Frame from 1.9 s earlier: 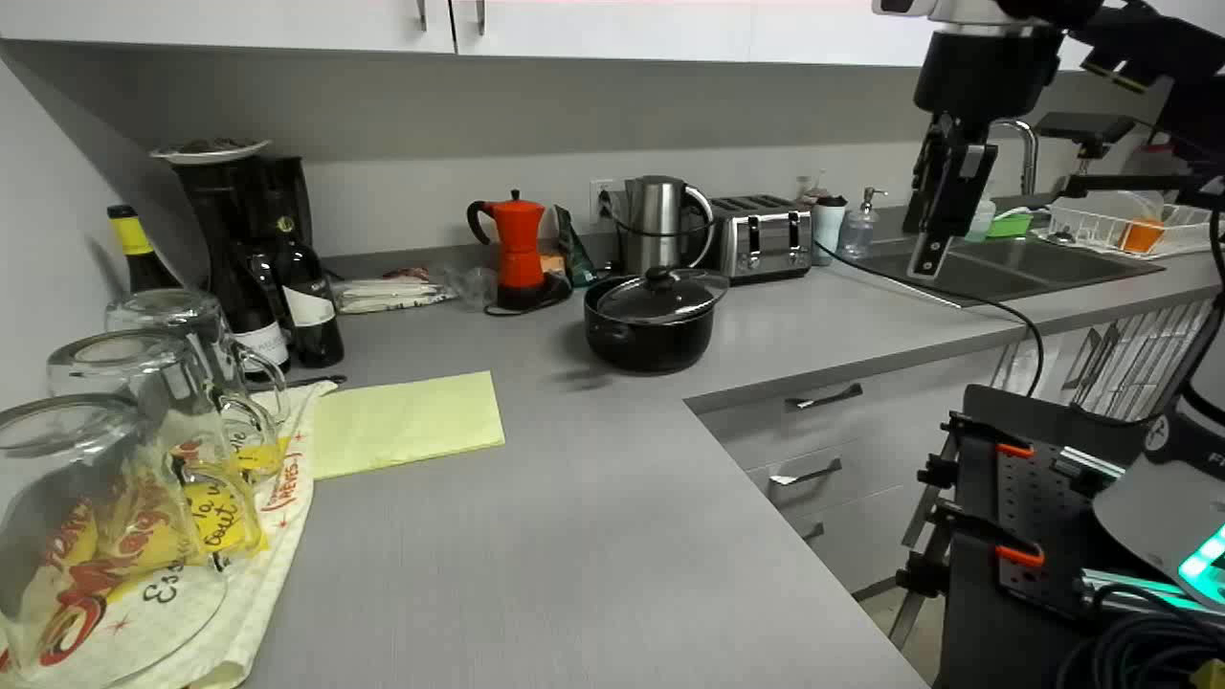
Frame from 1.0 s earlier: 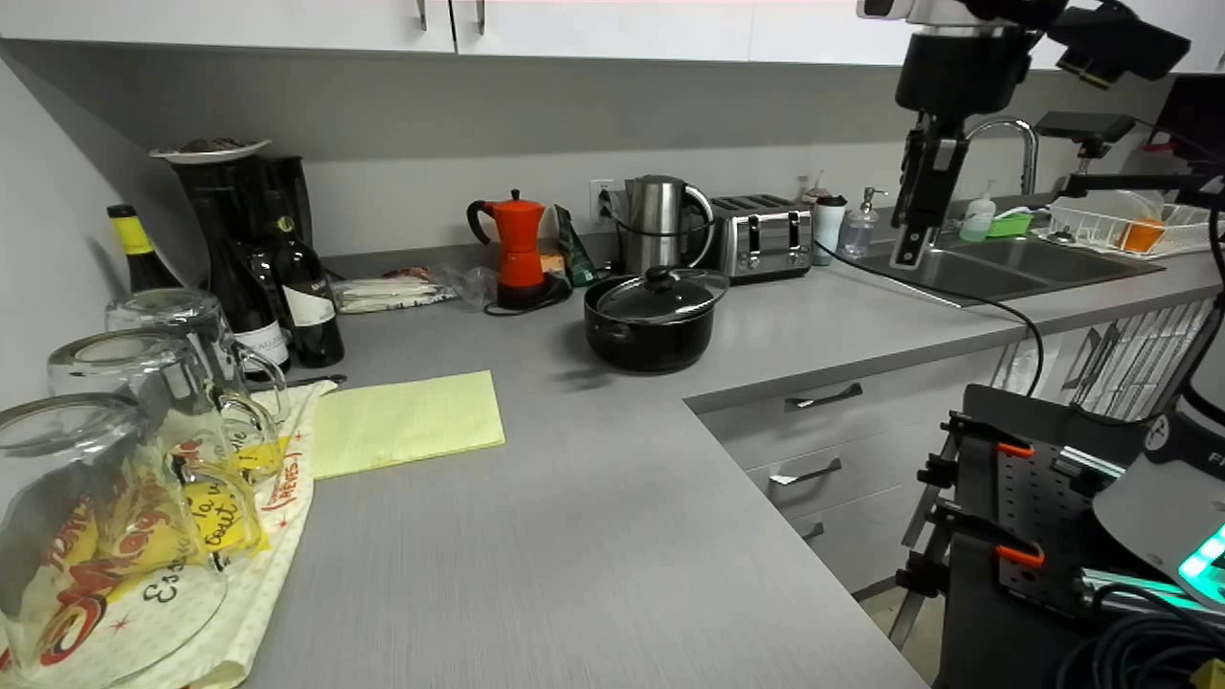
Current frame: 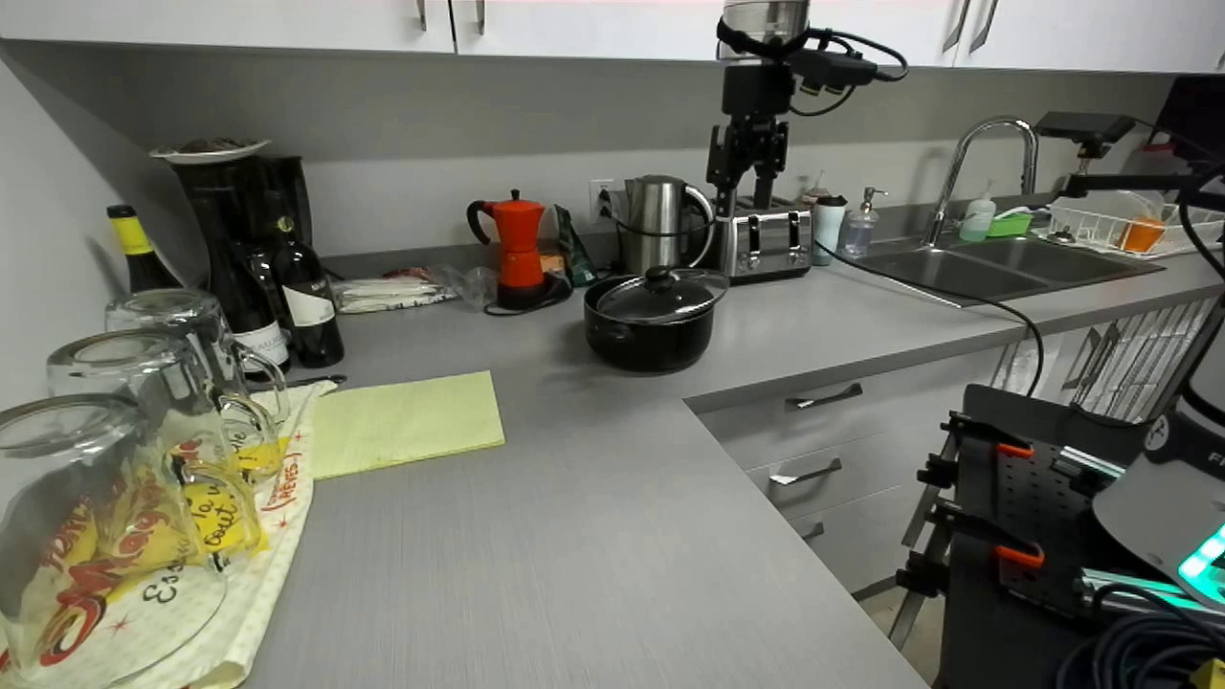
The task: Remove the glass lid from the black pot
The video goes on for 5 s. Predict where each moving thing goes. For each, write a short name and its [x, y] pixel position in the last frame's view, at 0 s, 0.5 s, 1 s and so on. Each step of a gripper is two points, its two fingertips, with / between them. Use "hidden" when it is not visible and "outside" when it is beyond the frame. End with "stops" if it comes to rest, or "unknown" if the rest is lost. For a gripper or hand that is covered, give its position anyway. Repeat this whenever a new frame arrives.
gripper: [760, 209]/[726, 221] [718, 218]/[682, 230] [718, 226]/[682, 241] [719, 238]/[682, 253] [699, 248]/[663, 263] [691, 250]/[655, 266] [687, 257]/[651, 273] [680, 262]/[645, 278] [678, 263]/[643, 280] [666, 270]/[645, 280] [664, 271]/[645, 280]

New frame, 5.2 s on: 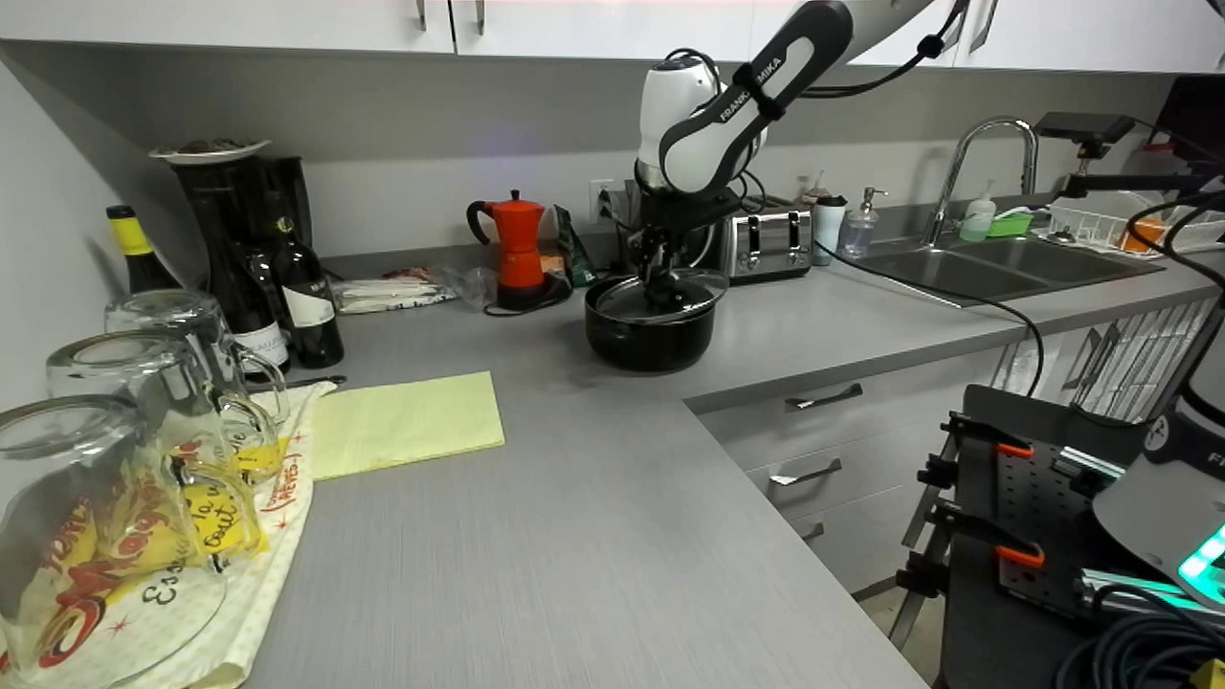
glass lid with black knob: [656, 295] [639, 291] [622, 288] [603, 339] [583, 399] [569, 438] [544, 464] [538, 477] stops
gripper: [663, 270]/[645, 279] [652, 248]/[632, 256] [625, 250]/[607, 260] [584, 296]/[570, 313] [567, 358]/[558, 381] [559, 396]/[554, 422] [533, 420]/[531, 445] [532, 439]/[532, 462] [531, 443]/[533, 466] [529, 441]/[531, 465] [537, 430]/[544, 474]

